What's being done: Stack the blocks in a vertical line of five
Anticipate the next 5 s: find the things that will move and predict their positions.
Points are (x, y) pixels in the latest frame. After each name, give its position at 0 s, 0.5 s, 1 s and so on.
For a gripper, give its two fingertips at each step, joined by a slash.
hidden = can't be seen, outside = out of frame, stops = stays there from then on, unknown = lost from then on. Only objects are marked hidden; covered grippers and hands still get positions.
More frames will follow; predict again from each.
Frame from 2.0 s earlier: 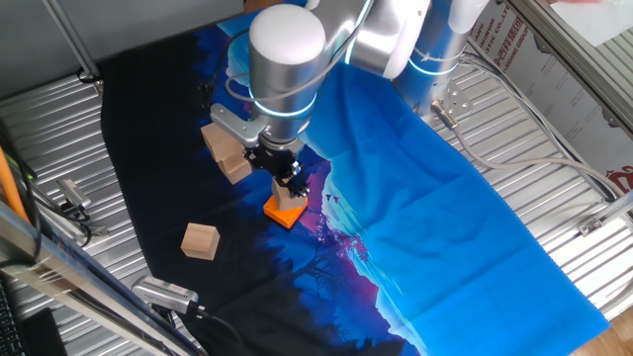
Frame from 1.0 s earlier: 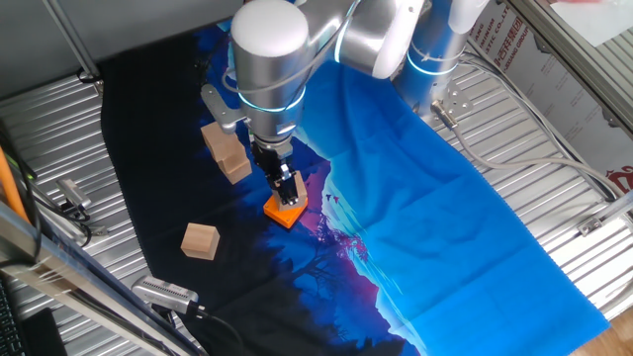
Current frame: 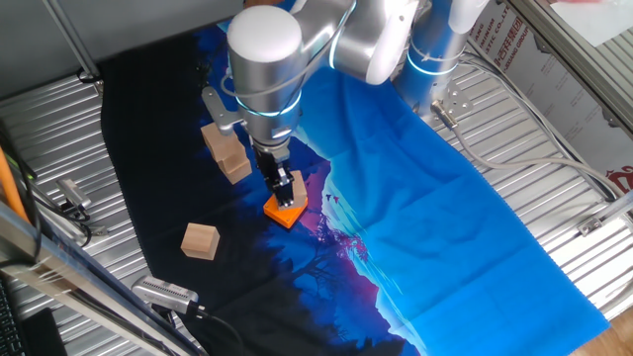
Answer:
wooden block: (291, 190) (301, 186) (321, 165) (328, 156) stops
wooden block: (220, 140) (220, 140) (220, 140) (220, 140) (220, 140) (220, 140) (220, 140) (220, 140) (208, 148) (197, 155) (193, 158)
gripper: (283, 203)/(266, 173) (281, 201)/(268, 176) (276, 193)/(273, 187) (274, 190)/(274, 190) (276, 187)/(273, 181) (282, 178)/(270, 157) (285, 181)/(266, 148) (265, 191)/(247, 157) (234, 189)/(212, 156) stops

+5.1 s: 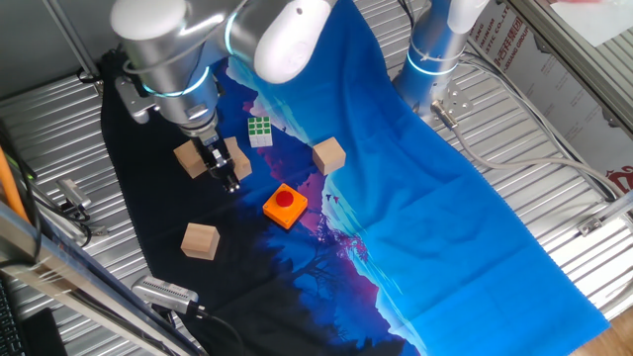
gripper: (232, 189)/(211, 156) (235, 187)/(213, 155) (234, 188)/(213, 155) (235, 188)/(212, 156) (240, 184)/(209, 158) (240, 182)/(207, 158) (238, 171)/(208, 145) stops

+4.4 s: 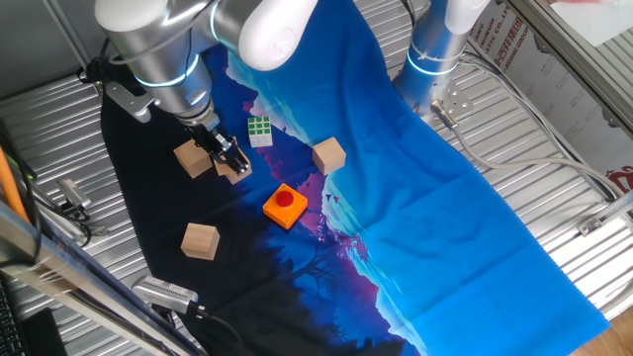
gripper: (240, 171)/(209, 147) (239, 171)/(209, 146) (236, 174)/(211, 145) (235, 175)/(214, 143) (234, 175)/(214, 143) (234, 175)/(215, 142) (231, 168)/(211, 137) (221, 157)/(200, 127) (212, 156)/(191, 127) (204, 152)/(184, 123) (198, 153)/(179, 125)

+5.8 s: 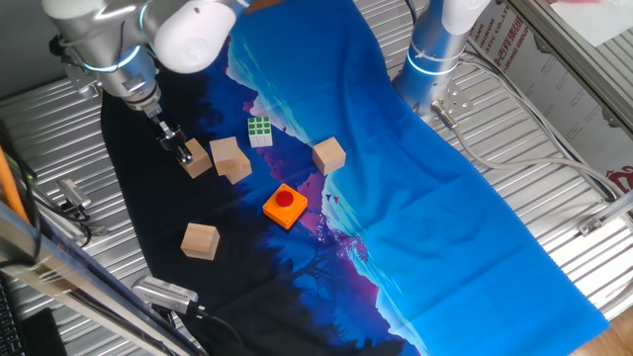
wooden block: (193, 158) (193, 158) (193, 158) (193, 158) (193, 158) (194, 158) (194, 155) (193, 151) (195, 145) (197, 139) (200, 138)
gripper: (186, 161)/(167, 134) (185, 163)/(168, 136) (191, 169)/(173, 142) (194, 170)/(178, 142) (196, 167)/(185, 144) (196, 165)/(187, 148) (196, 163)/(187, 146) (197, 158)/(187, 141) (189, 150)/(179, 132) (198, 147)/(189, 127) (202, 146)/(194, 127)

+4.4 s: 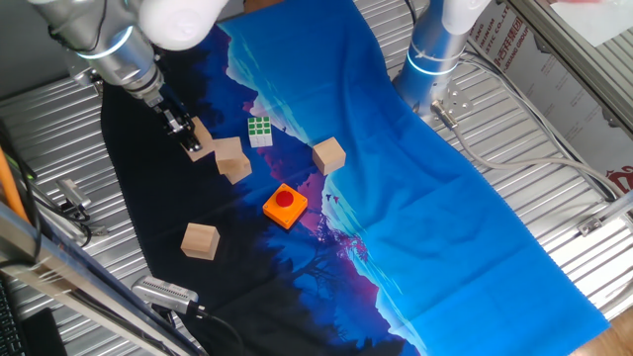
wooden block: (197, 139) (199, 139) (207, 138) (211, 138) (220, 139) (224, 137) stops
gripper: (197, 147)/(187, 128) (201, 146)/(192, 127) (209, 146)/(201, 125) (210, 147)/(202, 127) (220, 148)/(212, 128) (227, 143)/(219, 123) (225, 146)/(217, 127) stops

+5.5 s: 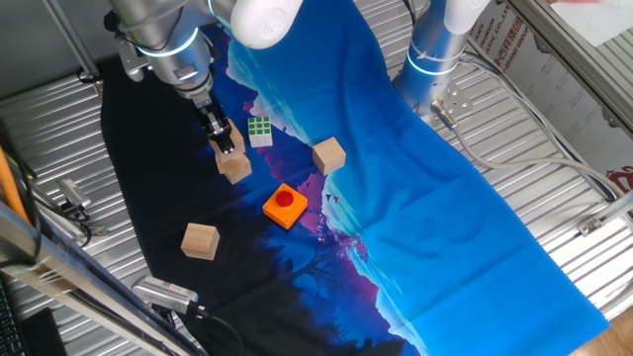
gripper: (229, 149)/(220, 129) (229, 149)/(219, 129) (229, 149)/(219, 129) (229, 149)/(219, 129) (230, 148)/(218, 130) (233, 151)/(212, 124) (234, 151)/(213, 122) (234, 147)/(212, 117) (238, 153)/(221, 121) (241, 165)/(226, 131) (243, 177)/(227, 147)

